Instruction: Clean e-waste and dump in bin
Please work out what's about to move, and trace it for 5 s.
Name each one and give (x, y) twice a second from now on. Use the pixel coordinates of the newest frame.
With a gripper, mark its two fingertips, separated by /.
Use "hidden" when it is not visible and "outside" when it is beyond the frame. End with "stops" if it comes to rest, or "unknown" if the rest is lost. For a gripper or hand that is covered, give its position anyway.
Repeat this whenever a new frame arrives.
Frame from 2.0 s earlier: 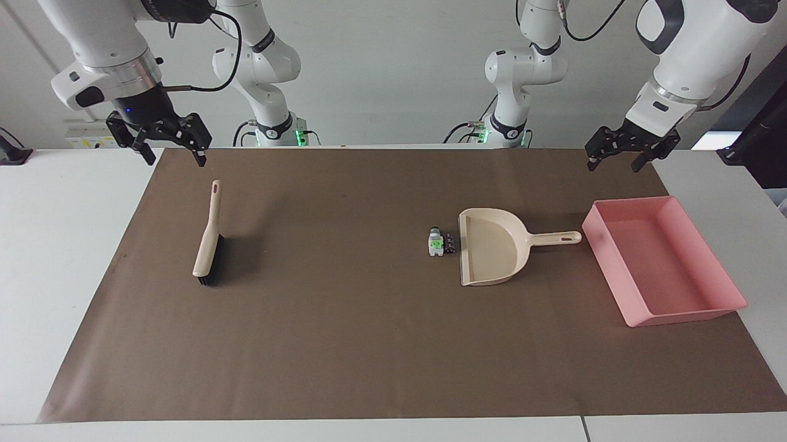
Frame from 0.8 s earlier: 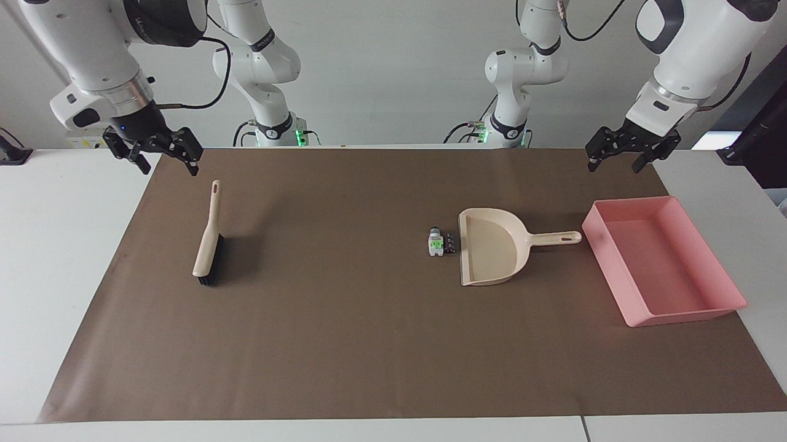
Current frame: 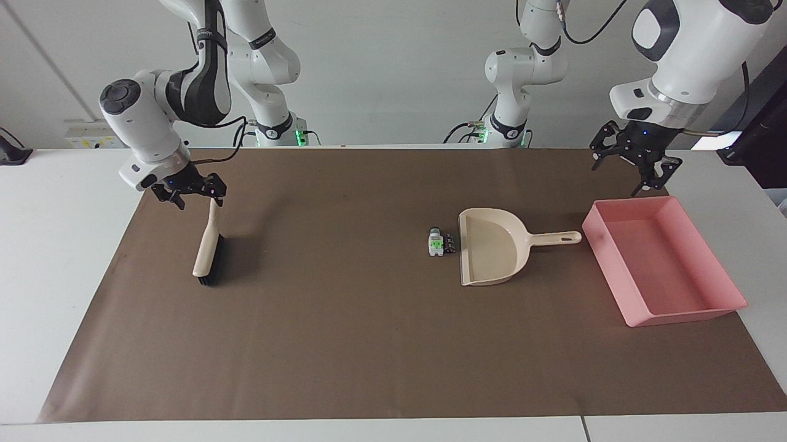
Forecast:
beige hand brush: (210, 239) (210, 239) (210, 239) (210, 239) (210, 239) (212, 240) (219, 242) (272, 239) (341, 235) (395, 236) (430, 223)
robot's left gripper: (598, 168)/(635, 191) (579, 191)/(598, 221) (556, 213)/(568, 242) (537, 225)/(548, 252) (535, 226)/(546, 251) (539, 238)/(543, 247) (556, 230)/(561, 240) (555, 221)/(559, 232) (546, 226)/(549, 236) (544, 226)/(548, 236) (540, 225)/(543, 235)
robot's right gripper: (183, 207)/(219, 204) (190, 209)/(223, 205) (195, 211)/(227, 208) (201, 213)/(225, 210) (206, 213)/(229, 211) (214, 214)/(223, 213) (218, 212)/(227, 212) (270, 209)/(280, 209) (337, 207)/(346, 207) (393, 210)/(401, 211) (422, 200)/(430, 200)

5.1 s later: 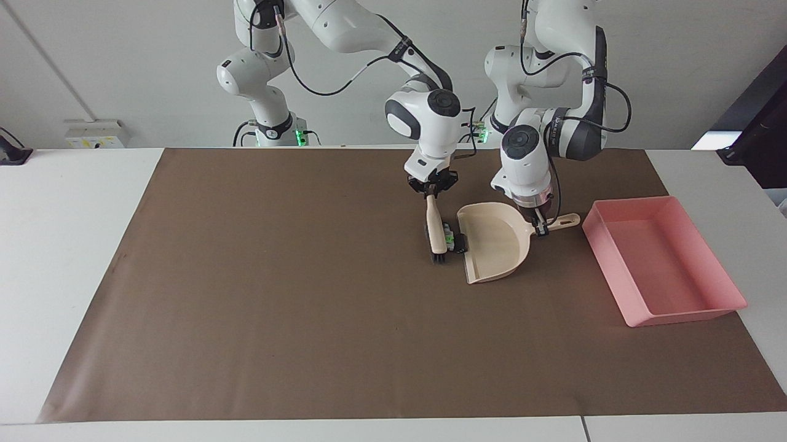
beige hand brush: (435, 221) (474, 218) (463, 207) (379, 223) (271, 242) (221, 248) (208, 247) stops
beige dustpan: (500, 239) (499, 240) (499, 242) (528, 235) (589, 227) (645, 225) (689, 228) (693, 232) (709, 224) (679, 216) (569, 226)
white and green electronic part: (448, 237) (493, 232) (490, 237) (518, 229) (579, 219) (634, 218) (674, 221) (648, 229) (614, 233) stops
black electronic part: (461, 243) (510, 253) (512, 257) (543, 251) (608, 241) (664, 236) (702, 237) (655, 246) hidden (619, 252) (619, 252)
robot's left gripper: (539, 225)/(542, 235) (537, 227)/(540, 237) (537, 233)/(541, 243) (567, 226)/(571, 236) (635, 212)/(642, 222) (704, 201)/(714, 210) (741, 202)/(750, 212) (745, 204)/(753, 215) (771, 187)/(779, 199) (737, 184)/(746, 196) (615, 212)/(618, 223)
robot's right gripper: (427, 198)/(435, 197) (466, 196)/(475, 194) (464, 187)/(473, 184) (377, 186)/(387, 186) (267, 215)/(277, 215) (207, 214)/(216, 214) (209, 219)/(218, 219) (212, 218)/(221, 217) (211, 217)/(223, 216) (185, 220)/(221, 217) (151, 209)/(193, 210)

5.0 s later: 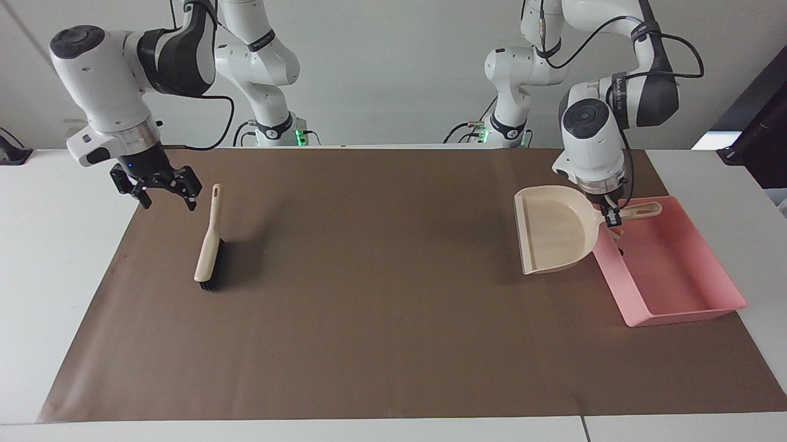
beige dustpan: (566, 226) (520, 237) (499, 243) stops
robot's left gripper: (612, 213)/(616, 224) (557, 230)/(559, 240) (538, 239)/(539, 249) (537, 237)/(539, 250) (552, 209)/(575, 232) (554, 217)/(591, 225) (587, 203)/(628, 204) (608, 171)/(651, 172) (610, 164)/(651, 163) stops
robot's right gripper: (150, 208)/(192, 209) (116, 147)/(158, 156) (119, 145)/(162, 154) (135, 151)/(178, 159) (144, 150)/(187, 158) stops

